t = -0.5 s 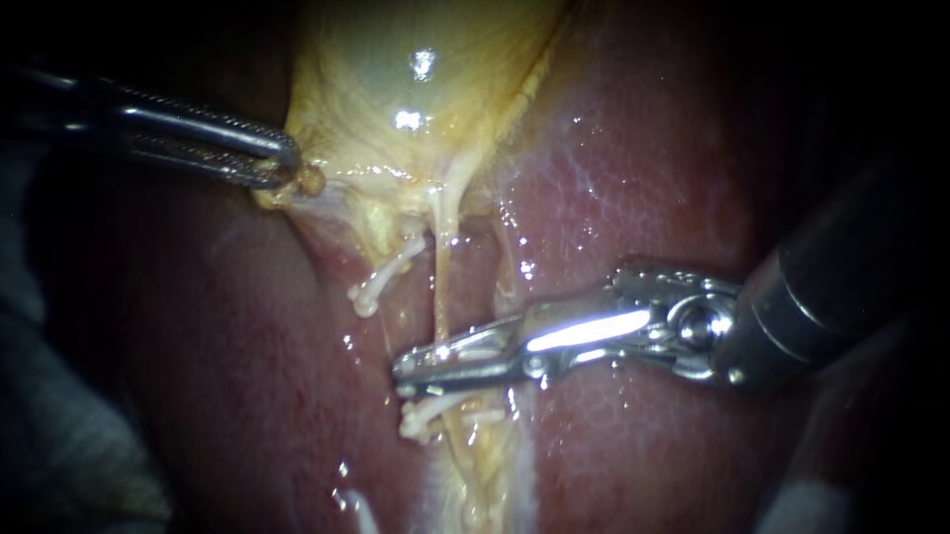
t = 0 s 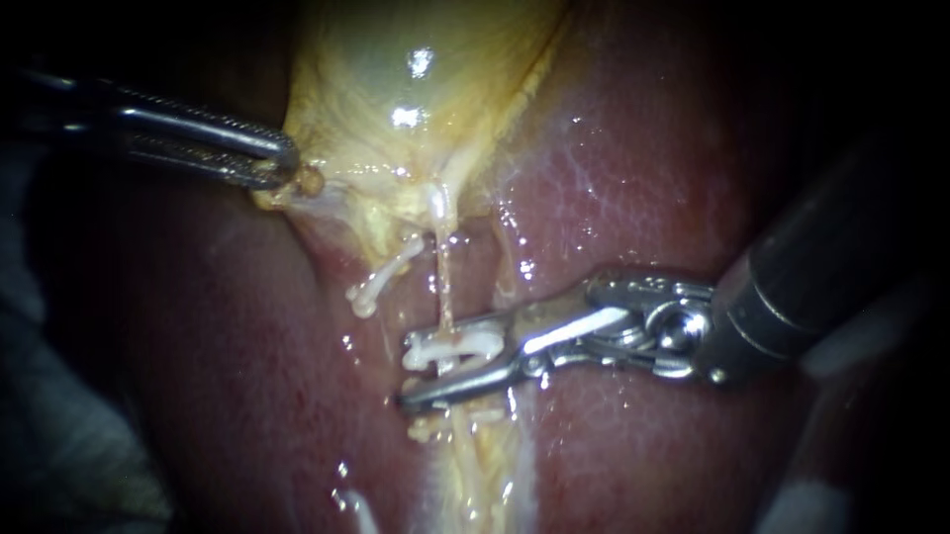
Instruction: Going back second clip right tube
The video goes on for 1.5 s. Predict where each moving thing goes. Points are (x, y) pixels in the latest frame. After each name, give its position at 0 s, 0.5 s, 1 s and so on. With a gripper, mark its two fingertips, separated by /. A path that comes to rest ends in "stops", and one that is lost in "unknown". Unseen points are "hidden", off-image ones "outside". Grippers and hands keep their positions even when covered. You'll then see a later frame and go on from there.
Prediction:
white surgical clip: (453, 350) (472, 352) stops
right gripper: (407, 340)/(399, 402) (454, 317)/(449, 387) (536, 267)/(534, 358) (595, 243)/(604, 344)

